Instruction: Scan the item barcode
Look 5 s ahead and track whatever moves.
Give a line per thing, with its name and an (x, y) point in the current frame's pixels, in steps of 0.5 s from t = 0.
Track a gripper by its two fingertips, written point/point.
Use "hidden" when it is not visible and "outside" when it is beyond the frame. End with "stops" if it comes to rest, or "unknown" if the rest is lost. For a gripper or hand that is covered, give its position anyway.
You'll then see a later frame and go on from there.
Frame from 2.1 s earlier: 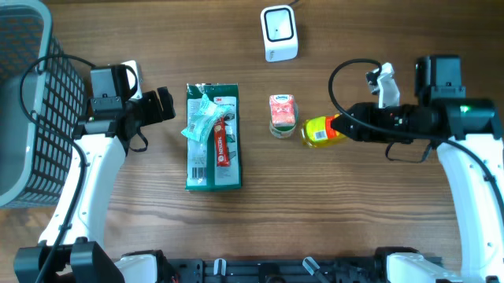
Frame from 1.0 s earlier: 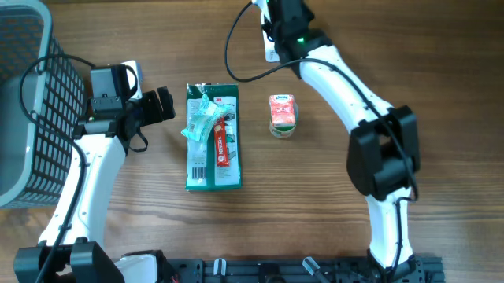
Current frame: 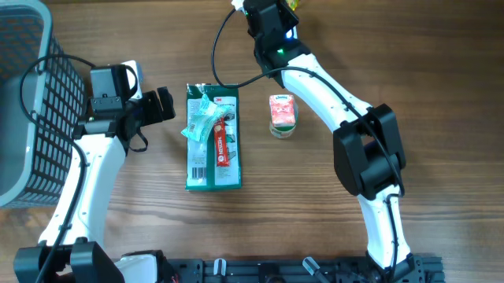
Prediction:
yellow bottle with silver cap: (291, 4) (370, 51) (411, 99) (418, 118) (418, 118) hidden (418, 118) stops
robot's right gripper: (271, 11)/(282, 1) (350, 10)/(370, 4) (420, 101)/(435, 108) (411, 98)/(447, 117) (390, 82)/(426, 98) (303, 107)/(337, 108) (270, 129)/(293, 127) (289, 109)/(301, 109) (291, 102)/(301, 102) (296, 100)/(306, 100) (295, 101)/(305, 101)

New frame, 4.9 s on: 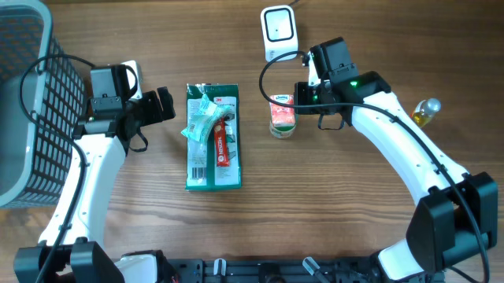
pink tissue pack: (282, 110) (282, 110) (279, 111) (277, 112) (276, 112) (276, 112) (285, 97) (290, 93) (297, 106) (316, 48) (283, 14)
robot's right gripper: (296, 100)/(306, 100) (290, 106)/(301, 106) (286, 108)/(296, 108) (280, 109)/(294, 110) (275, 113)/(288, 113) (282, 113)/(288, 114) (294, 101)/(294, 101) (298, 93)/(298, 94) (311, 110)/(311, 110) (330, 60)/(330, 60) (288, 12)/(289, 12)

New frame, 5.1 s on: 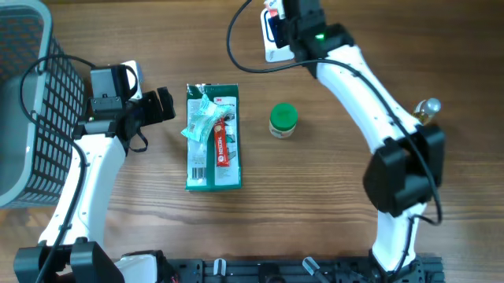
pink tissue pack: (274, 9) hidden hidden (369, 98) (381, 156) hidden (381, 156) (381, 156) (381, 156) hidden hidden
robot's right gripper: (287, 13)/(288, 13) (285, 21)/(285, 21) (301, 19)/(302, 18) (373, 98)/(378, 98) (312, 102)/(341, 115) (272, 112)/(297, 128) (272, 110)/(296, 132) (274, 114)/(296, 129) (282, 136)/(306, 127) (270, 96)/(299, 105) (278, 97)/(299, 128)

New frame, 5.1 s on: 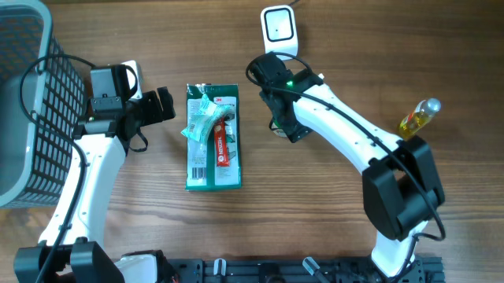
robot's right gripper: (277, 98)/(298, 129) (281, 110)/(295, 130) (274, 125)/(299, 120) (267, 112)/(304, 111) (269, 111)/(305, 123) (266, 113)/(302, 126) (267, 116)/(302, 131) (263, 115)/(296, 132) (272, 123)/(297, 131) (271, 114)/(309, 115) (275, 120)/(298, 122)

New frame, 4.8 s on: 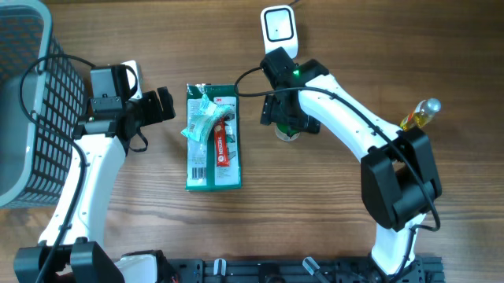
robot's right gripper: (273, 121)/(306, 128) (266, 127)/(301, 120) (268, 115)/(306, 113) (261, 111)/(298, 115) (259, 116)/(295, 119) (260, 111)/(296, 113) (265, 119)/(301, 126) (267, 123)/(299, 125) (267, 124)/(296, 122) (274, 129)/(302, 132) (278, 125)/(300, 122)

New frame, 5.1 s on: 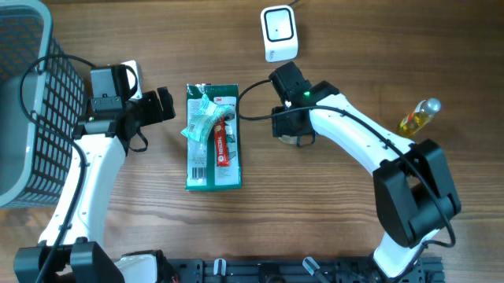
small jar with green lid: (290, 127) (290, 131) (293, 131) (297, 126) (296, 112) (311, 91) (319, 36) hidden hidden hidden hidden
robot's right gripper: (280, 128)/(303, 127) (276, 132)/(306, 130) (277, 134)/(302, 132) (287, 110)/(309, 117) (287, 96)/(303, 116) (300, 79)/(313, 102) (308, 30)/(333, 36) outside/(299, 2) outside outside (331, 24)/(360, 27)

